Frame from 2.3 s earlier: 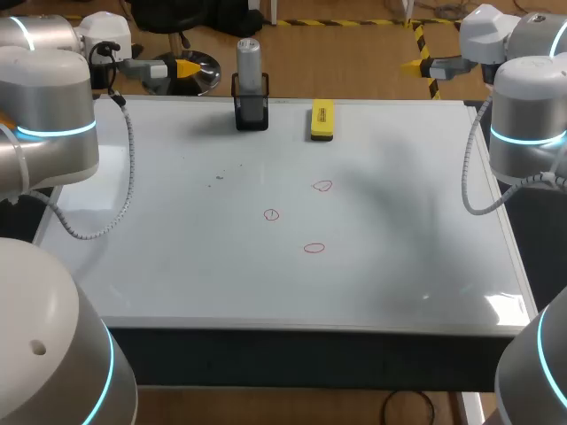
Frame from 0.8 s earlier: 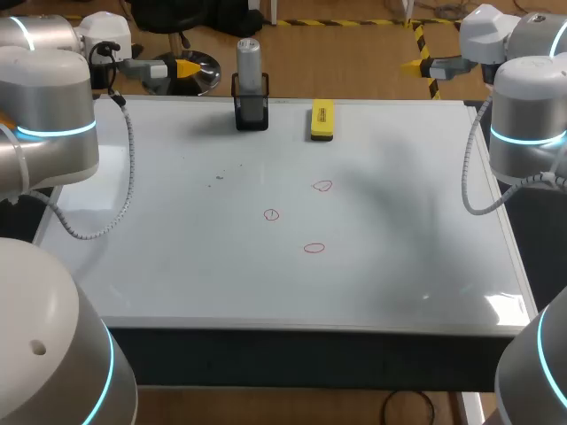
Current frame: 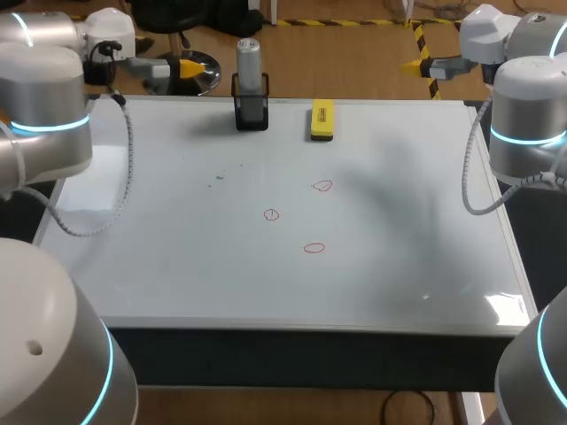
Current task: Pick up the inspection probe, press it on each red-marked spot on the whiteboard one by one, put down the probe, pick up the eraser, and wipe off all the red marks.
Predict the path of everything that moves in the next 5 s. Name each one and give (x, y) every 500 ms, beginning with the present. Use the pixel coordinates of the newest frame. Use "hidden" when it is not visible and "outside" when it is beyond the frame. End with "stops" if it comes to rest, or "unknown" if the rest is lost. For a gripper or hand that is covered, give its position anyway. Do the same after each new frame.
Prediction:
silver cylindrical inspection probe: (251, 81) (251, 81) (251, 81) (251, 81) (251, 81) (251, 81) (251, 81) (252, 80) (247, 58) (241, 35) (220, 36)
robot's left gripper: (175, 53) (192, 45) (220, 52) (242, 56) (254, 64) (259, 68) (266, 70) (265, 68) (258, 43) (252, 15) (232, 11)

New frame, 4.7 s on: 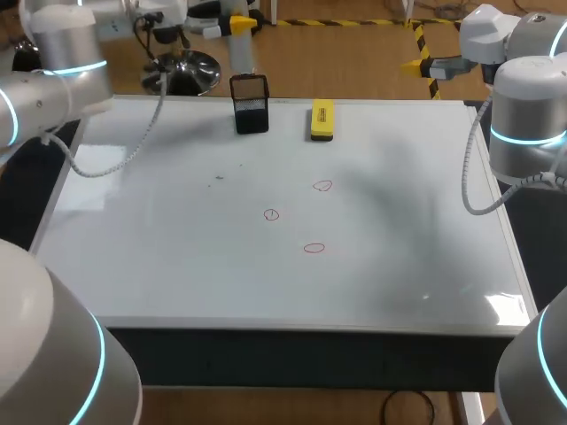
silver cylindrical inspection probe: (238, 27) (207, 42) (191, 67) (177, 88) stops
robot's left gripper: (248, 9) (219, 21) (196, 55) (187, 70) stops
robot's right gripper: (430, 48) (430, 48) (430, 48) (430, 48) (429, 48) (400, 50) (365, 62) (342, 78) (335, 87) (337, 88) (337, 91)

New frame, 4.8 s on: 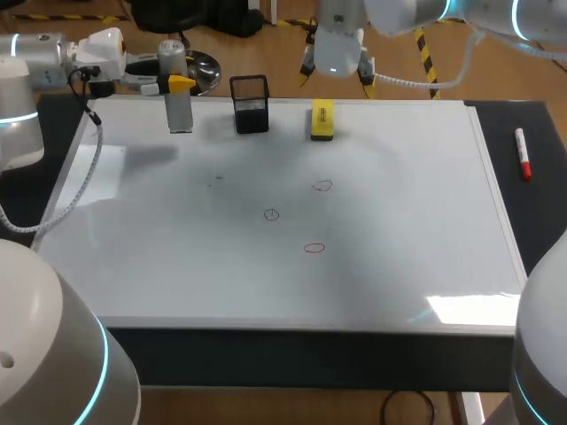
yellow whiteboard eraser: (322, 120) (322, 120) (322, 120) (322, 120) (322, 120) (322, 120) (321, 120) (319, 121) (316, 121) (315, 118) (323, 102)
robot's right gripper: (336, 92) (332, 90) (328, 99) (329, 106) (318, 106) (318, 114) (319, 112) (314, 116) (315, 119) (317, 117) (324, 102)

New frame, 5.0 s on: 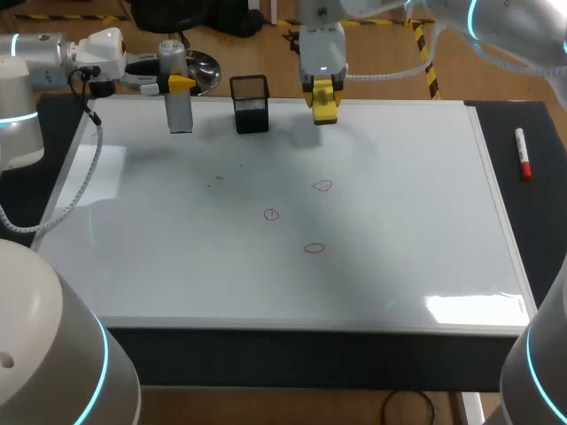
silver cylindrical inspection probe: (176, 87) (176, 87) (176, 87) (176, 87) (176, 87) (176, 87) (206, 99) (238, 116) (262, 142) (266, 163) (265, 174)
yellow whiteboard eraser: (323, 102) (354, 107) (384, 112) (402, 116) stops
robot's left gripper: (187, 69) (188, 69) (188, 69) (187, 69) (188, 69) (188, 69) (204, 76) (257, 104) (276, 128) (282, 153) (279, 160)
robot's right gripper: (324, 102) (356, 99) (388, 107) (408, 116) stops

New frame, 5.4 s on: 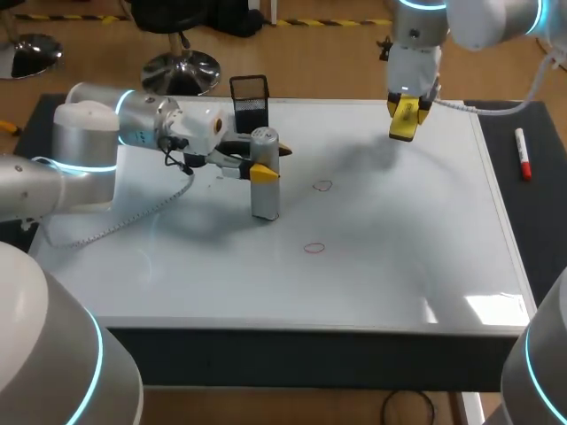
silver cylindrical inspection probe: (265, 174) (252, 150) (231, 125) (201, 98) (192, 90) (188, 88) stops
yellow whiteboard eraser: (406, 118) (406, 118) (406, 118) (406, 118) (401, 118) (395, 119) (381, 122) (337, 137) (301, 168) (285, 187) (279, 192)
robot's left gripper: (279, 161) (273, 142) (245, 109) (213, 79) (196, 70) stops
robot's right gripper: (409, 116) (409, 116) (408, 116) (408, 116) (408, 116) (408, 116) (383, 121) (333, 132) (298, 167) (283, 186) (281, 186)

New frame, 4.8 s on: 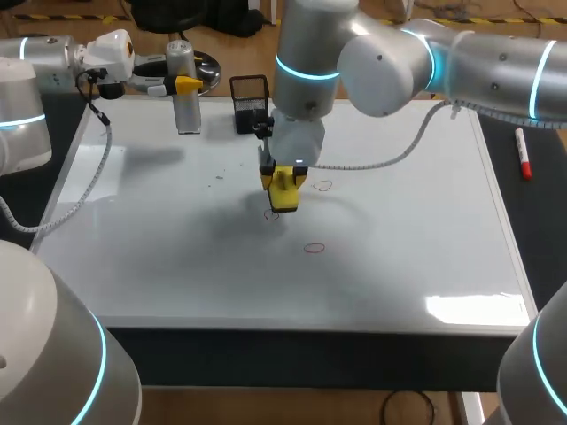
yellow whiteboard eraser: (283, 187) (274, 200) (264, 206) (267, 208) (279, 212) (278, 211) (269, 207) (269, 209) (277, 214) (284, 216) (299, 195)
robot's right gripper: (282, 185) (273, 198) (263, 203) (259, 210) (276, 212) (291, 215) (272, 201) (252, 215) (265, 216) (283, 215) (305, 186)

